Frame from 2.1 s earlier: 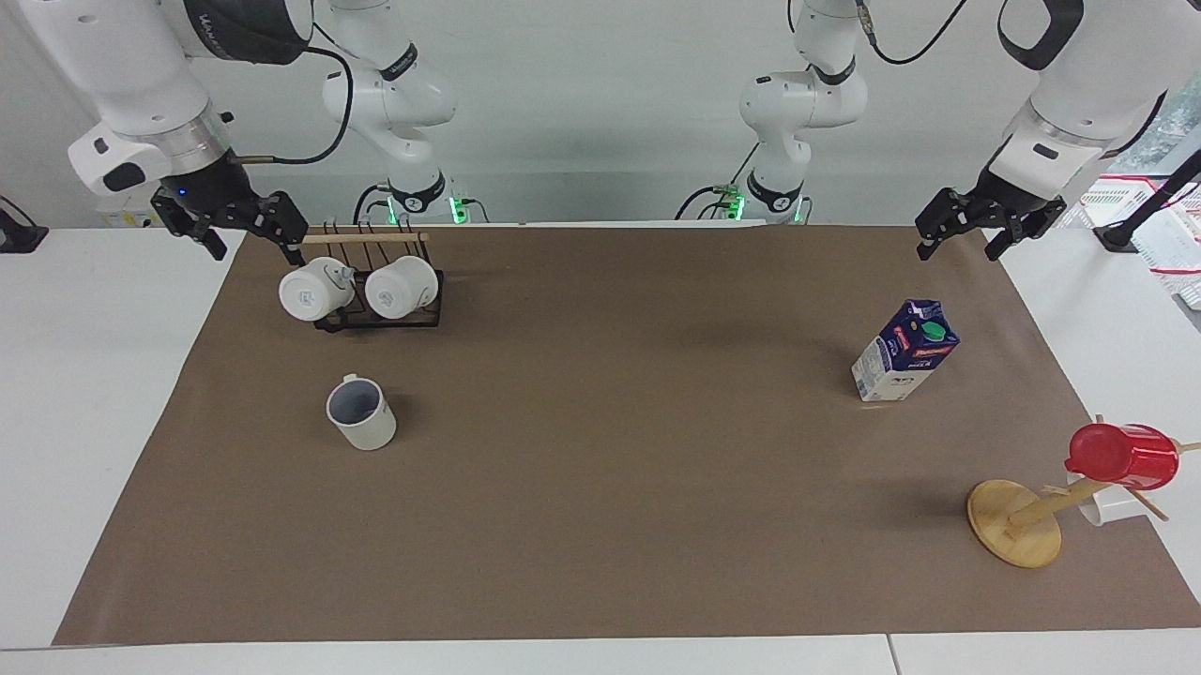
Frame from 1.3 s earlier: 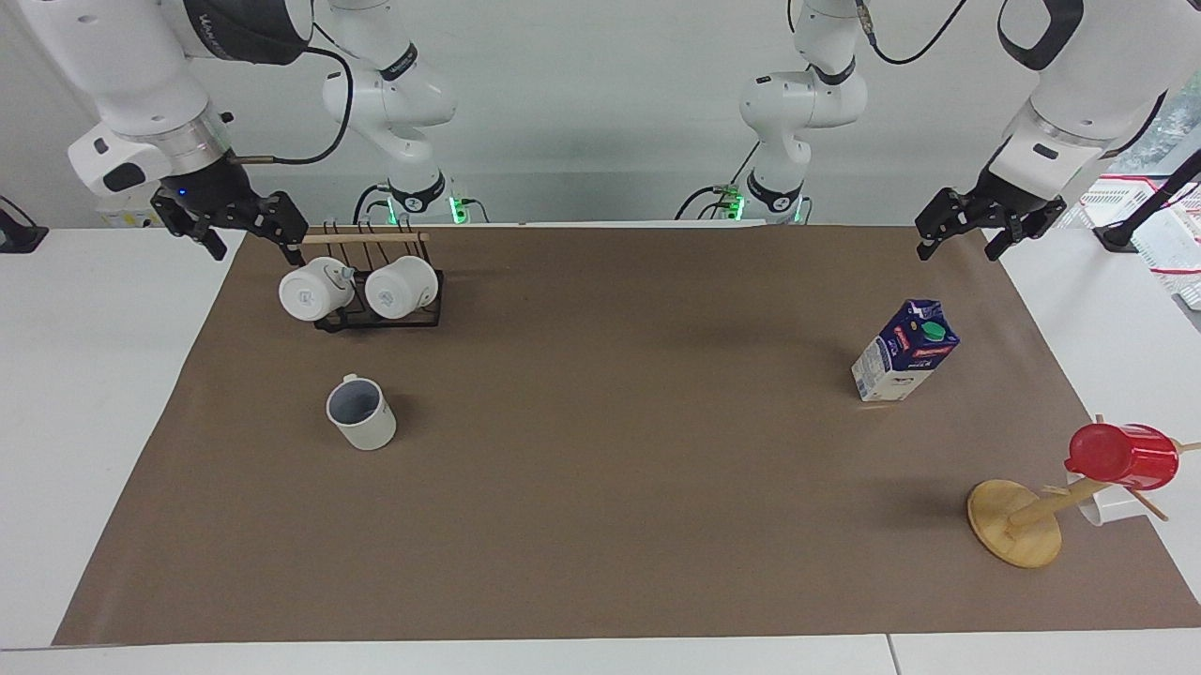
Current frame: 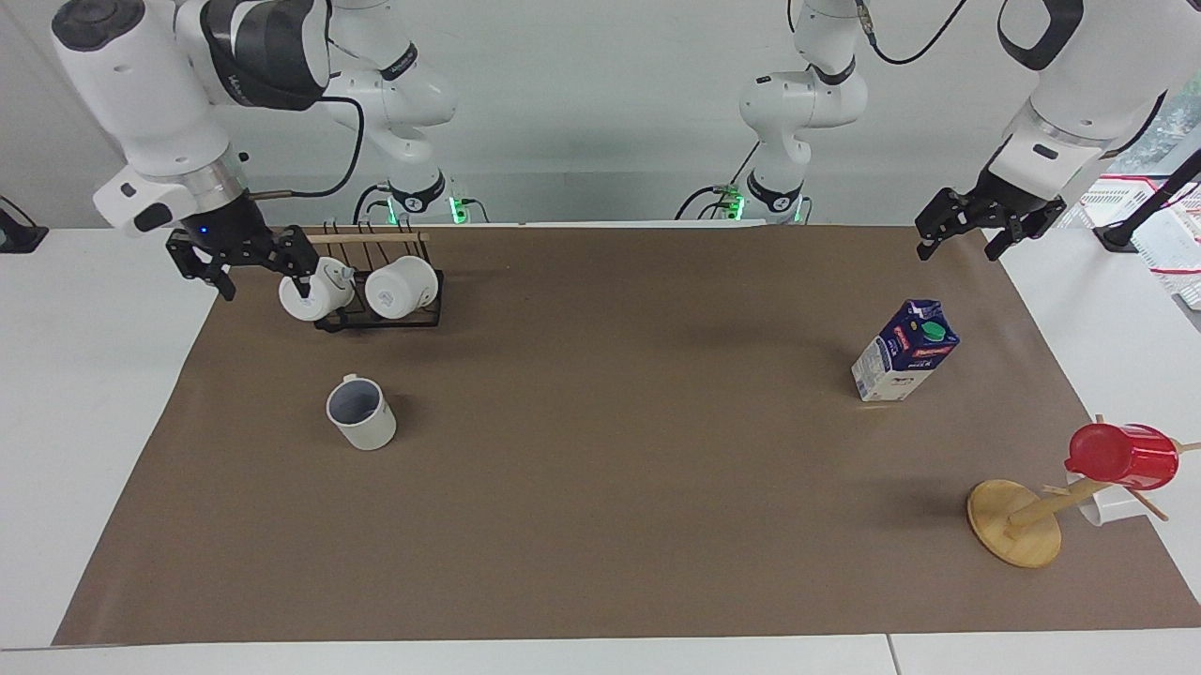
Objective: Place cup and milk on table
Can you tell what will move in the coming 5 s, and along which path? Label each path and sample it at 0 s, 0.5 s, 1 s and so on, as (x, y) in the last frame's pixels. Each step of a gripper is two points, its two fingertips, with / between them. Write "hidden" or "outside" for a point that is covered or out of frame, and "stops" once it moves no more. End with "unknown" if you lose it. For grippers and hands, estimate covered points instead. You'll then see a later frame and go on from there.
white mug with grey interior: (362, 412) (362, 412) (362, 412) (367, 415) (395, 413) (489, 394) (570, 386) (581, 387) (574, 396) stops
blue and white milk carton: (904, 351) (904, 351) (904, 351) (904, 351) (904, 351) (904, 351) (904, 351) (904, 351) (904, 351) (872, 356) (824, 363)
robot's left gripper: (926, 255)/(990, 255) (926, 255)/(990, 255) (926, 255)/(990, 255) (926, 255)/(990, 255) (926, 255)/(990, 255) (926, 255)/(989, 255) (914, 296)/(974, 294) (908, 326)/(963, 322) (898, 336)/(947, 332) (919, 340)/(942, 338) (839, 337)/(864, 335)
robot's right gripper: (234, 298)/(304, 295) (268, 402)/(335, 388) (295, 430)/(355, 411) (326, 438)/(360, 427) (351, 425)/(354, 424) (471, 407)/(474, 405) (559, 396)/(562, 395) (559, 400)/(561, 399) (536, 409)/(561, 400) (429, 408)/(491, 396) (305, 343)/(372, 343)

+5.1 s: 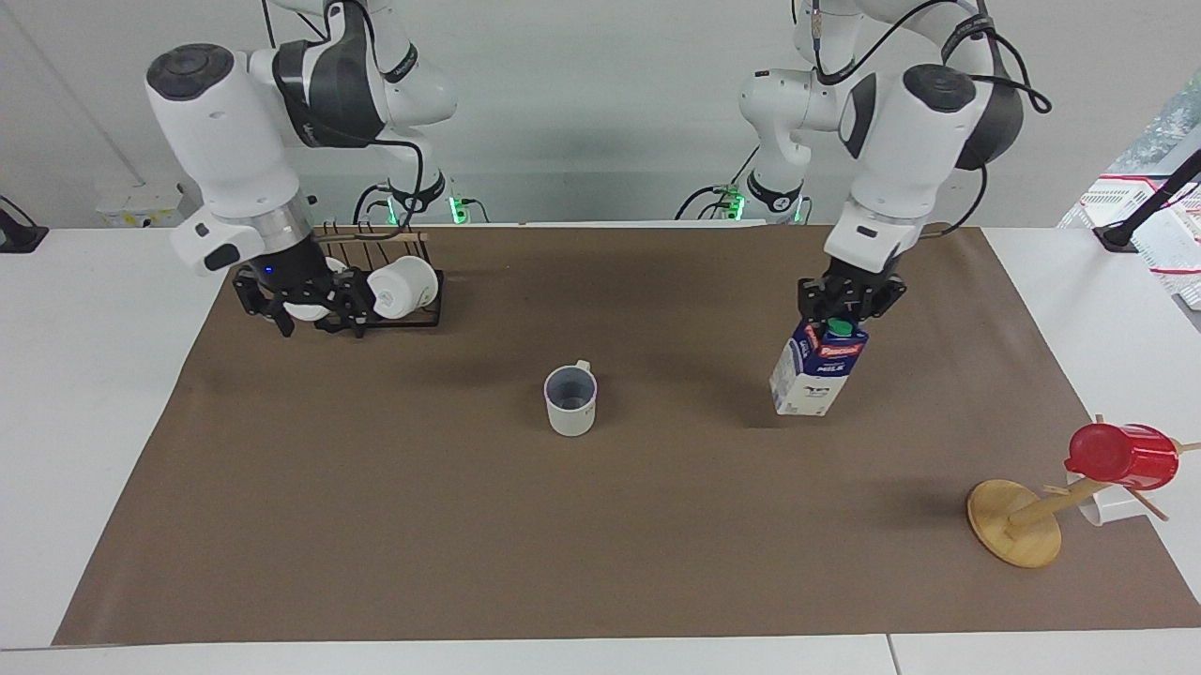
blue and white milk carton: (818, 364) (697, 381) (644, 381) (635, 379) stops
robot's left gripper: (820, 338)/(845, 336) (670, 363)/(695, 360) (632, 361)/(656, 358) (623, 359)/(647, 356) (623, 360)/(648, 355) (612, 357)/(668, 346) (677, 348)/(735, 336) (852, 328)/(914, 320) (929, 292)/(990, 286) (946, 284)/(1008, 277) (948, 283)/(1010, 277)
robot's right gripper: (292, 332)/(359, 333) (222, 242)/(292, 250) (229, 243)/(298, 250) (232, 243)/(302, 250) (246, 245)/(315, 251) stops

